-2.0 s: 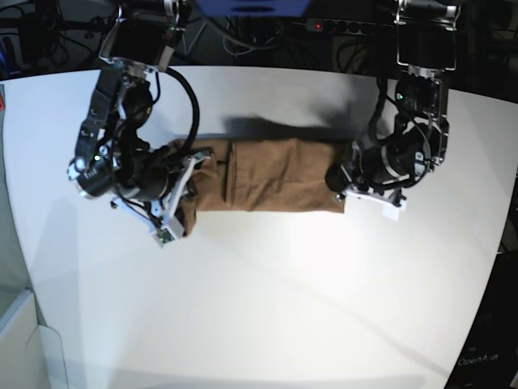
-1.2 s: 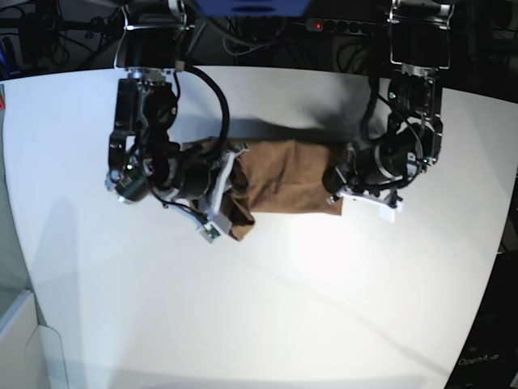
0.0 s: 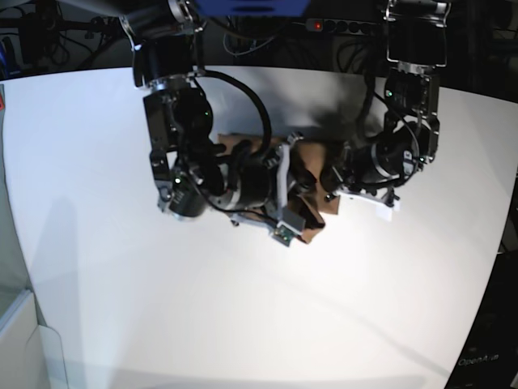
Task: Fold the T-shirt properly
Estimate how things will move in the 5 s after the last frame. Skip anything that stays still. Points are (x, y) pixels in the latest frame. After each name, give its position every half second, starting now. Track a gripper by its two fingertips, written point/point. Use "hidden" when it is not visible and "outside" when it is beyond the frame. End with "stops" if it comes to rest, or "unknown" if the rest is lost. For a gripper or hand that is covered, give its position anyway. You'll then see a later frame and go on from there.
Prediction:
robot's left gripper: (330, 186)/(329, 187) (329, 186)/(329, 186) (330, 185)/(329, 185) (332, 185)/(332, 185) (339, 192)/(338, 193) (361, 202)/(360, 203) (375, 217)/(374, 217) (309, 179)/(308, 179) (317, 164)/(316, 164) (315, 140)/(315, 140) (317, 127)/(316, 128)
robot's right gripper: (314, 181)/(311, 185) (319, 181)/(316, 184) (321, 178)/(318, 181) (334, 168)/(315, 188) (339, 183)/(321, 205) (284, 197)/(283, 198) (245, 199)/(244, 200) (213, 217)/(212, 218) (213, 232)/(212, 233) (216, 241)/(215, 242) (254, 234)/(253, 235)

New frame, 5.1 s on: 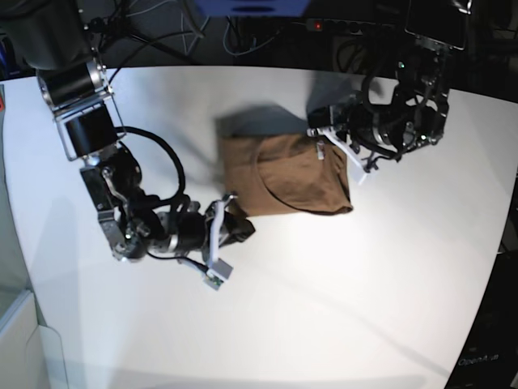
brown T-shirt: (287, 173) (277, 178) (267, 183) (257, 187) (255, 187) stops
robot's left gripper: (317, 129)/(316, 129) (319, 140)/(318, 141) (322, 174)/(321, 174) (288, 207)/(287, 207) (290, 209)/(289, 209) (344, 203)/(343, 203) (416, 144)/(414, 144) (420, 98)/(419, 98) (404, 47)/(403, 46) (344, 7)/(343, 7) (324, 18)/(323, 18)
robot's right gripper: (254, 233)/(253, 234) (249, 233)/(248, 234) (235, 193)/(234, 194) (229, 156)/(228, 157) (218, 163)/(218, 164) (181, 177)/(180, 178) (141, 125)/(141, 125) (120, 69)/(120, 70) (119, 10)/(118, 11) outside (159, 40)/(159, 40)

